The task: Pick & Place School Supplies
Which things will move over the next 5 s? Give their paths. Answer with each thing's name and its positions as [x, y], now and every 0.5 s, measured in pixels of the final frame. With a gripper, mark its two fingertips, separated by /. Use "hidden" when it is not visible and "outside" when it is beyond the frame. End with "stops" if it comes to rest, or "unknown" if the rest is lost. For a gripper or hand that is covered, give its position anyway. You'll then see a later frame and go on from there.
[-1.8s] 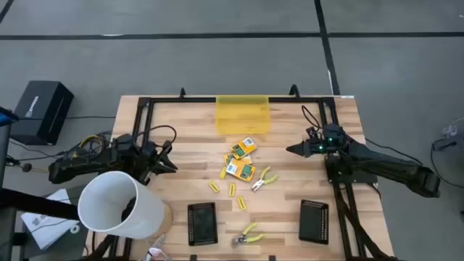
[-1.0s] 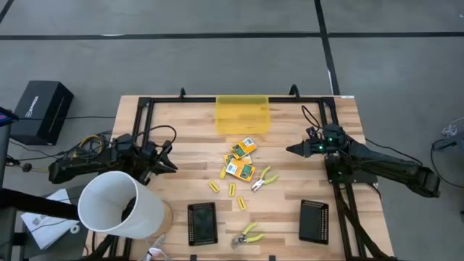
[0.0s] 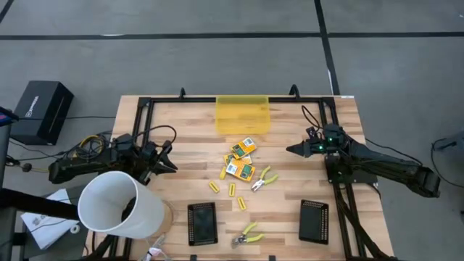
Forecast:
robot's left gripper: [178, 169]/[176, 171] [178, 169]/[176, 171] [178, 169]/[176, 171] [178, 169]/[176, 171] [158, 160]/[156, 163] [148, 159]/[146, 161] [148, 152]/[147, 155] [151, 138]/[150, 140] [182, 136]/[181, 137] [215, 138]/[214, 139] [229, 142]/[229, 144]
robot's right gripper: [286, 149]/[287, 148] [286, 149]/[287, 148] [286, 149]/[287, 148] [286, 149]/[287, 148] [286, 148]/[287, 148] [289, 124]/[289, 124] [290, 124]/[289, 124] [293, 119]/[292, 120] [294, 119]/[291, 119] [294, 99]/[292, 94] [264, 117]/[265, 110]

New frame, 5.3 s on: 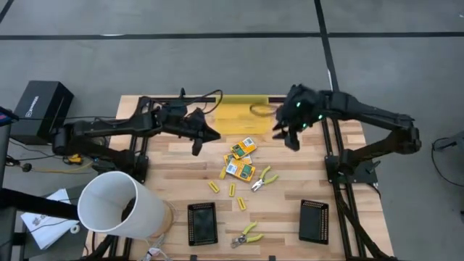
pliers with yellow-green handles: [264, 180] [264, 180] [264, 180] [264, 180] [264, 180] [264, 180] [263, 180] [262, 179] [262, 179] [265, 176] [274, 177]
robot's left gripper: [219, 135]/[220, 137] [217, 139]/[218, 141] [219, 141]/[219, 143] [219, 140]/[219, 142] [219, 140]/[219, 142] [219, 140]/[219, 142] [219, 139]/[219, 141] [213, 148]/[213, 150] [213, 149]/[213, 150] [216, 147]/[216, 149] [218, 145]/[219, 146]
robot's right gripper: [273, 140]/[273, 133] [275, 167]/[275, 161] [269, 175]/[268, 168] [269, 174]/[268, 168] [273, 187]/[272, 181] [270, 186]/[269, 180] [267, 183]/[267, 177] [265, 186]/[265, 181] [264, 183]/[264, 182] [266, 184]/[266, 183] [274, 180]/[274, 180]

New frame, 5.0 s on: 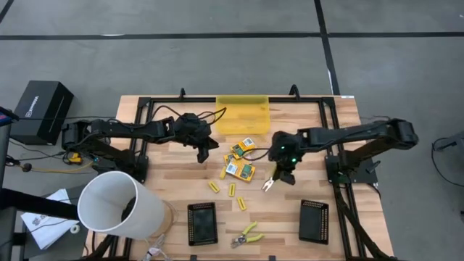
pliers with yellow-green handles: [274, 177] [291, 183] [313, 207] [314, 219] [310, 225] stops
robot's left gripper: [218, 145]/[219, 146] [219, 144]/[220, 145] [220, 143]/[221, 144] [220, 141]/[221, 143] [221, 141]/[221, 143] [221, 141]/[221, 142] [221, 140]/[222, 142] [222, 153]/[222, 154] [232, 178]/[233, 181] [252, 200]/[253, 203] [250, 217]/[250, 219]
robot's right gripper: [274, 180]/[274, 180] [291, 186]/[291, 186] [316, 209]/[316, 209] [317, 224]/[317, 224] [311, 228]/[311, 228] [311, 229]/[311, 226] [315, 226]/[314, 220] [286, 199]/[285, 195] [273, 135]/[273, 129] [287, 132]/[285, 123] [294, 129]/[292, 119]

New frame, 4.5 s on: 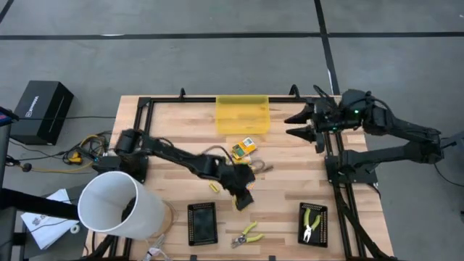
robot's left gripper: [252, 200]/[253, 203] [250, 217]/[250, 219] [264, 216]/[264, 218] [264, 169]/[264, 169] [208, 135]/[208, 135] [197, 144]/[197, 145] [198, 152]/[198, 154] stops
robot's right gripper: [287, 132]/[285, 123] [294, 129]/[292, 119] [296, 142]/[292, 134] [295, 165]/[290, 158] [274, 199]/[270, 191] [260, 218]/[257, 210] [260, 228]/[258, 221] [257, 230]/[255, 223] [253, 233]/[251, 226] [250, 233]/[248, 225] [247, 226]/[246, 220]

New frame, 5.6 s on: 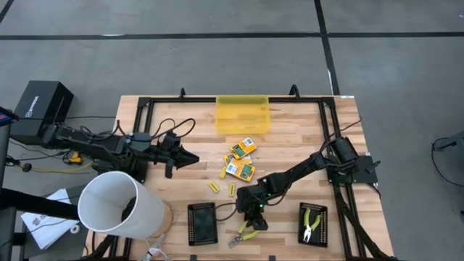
pliers with yellow-green handles: [243, 235] [241, 230] [248, 227] [260, 214] [281, 200] [297, 200] [289, 194] [295, 193] [311, 207] [328, 220] [323, 221]
robot's left gripper: [199, 158]/[199, 159] [199, 157]/[199, 159] [199, 157]/[199, 159] [199, 154]/[199, 156] [203, 153]/[203, 155] [216, 153]/[216, 154] [218, 151]/[218, 153] [217, 152]/[217, 153] [217, 150]/[217, 152] [217, 148]/[216, 150] [216, 146]/[216, 147]
robot's right gripper: [248, 227]/[246, 221] [248, 221]/[247, 218] [254, 218]/[254, 217] [268, 207]/[267, 207] [291, 189]/[291, 189] [314, 206]/[314, 206] [296, 201]/[297, 201] [296, 187]/[296, 187] [308, 189]/[308, 188] [330, 204]/[329, 203] [319, 207]/[318, 207]

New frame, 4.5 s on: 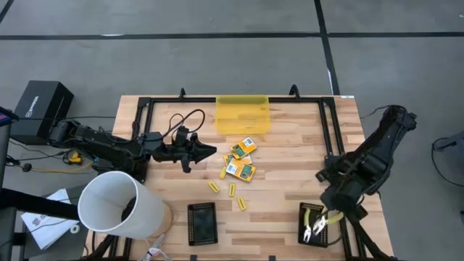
pliers with yellow-green handles: [328, 220] [323, 221] [317, 222] [313, 224] [313, 225] stops
robot's left gripper: [217, 148]/[216, 150] [216, 146]/[216, 147] [217, 144]/[217, 146] [218, 145]/[218, 146] [222, 149]/[222, 150] [222, 148]/[222, 150] [222, 148]/[222, 149] [221, 142]/[222, 143] [222, 142]/[222, 144] [217, 145]/[218, 147] [215, 138]/[217, 140]
robot's right gripper: [330, 204]/[329, 203] [319, 207]/[318, 207] [310, 208]/[310, 208] [306, 208]/[306, 208] [306, 211]/[305, 210] [307, 212]/[306, 211] [312, 216]/[305, 211] [293, 211]/[287, 204] [255, 157]/[255, 153] [240, 159]/[242, 157] [254, 169]/[258, 166]

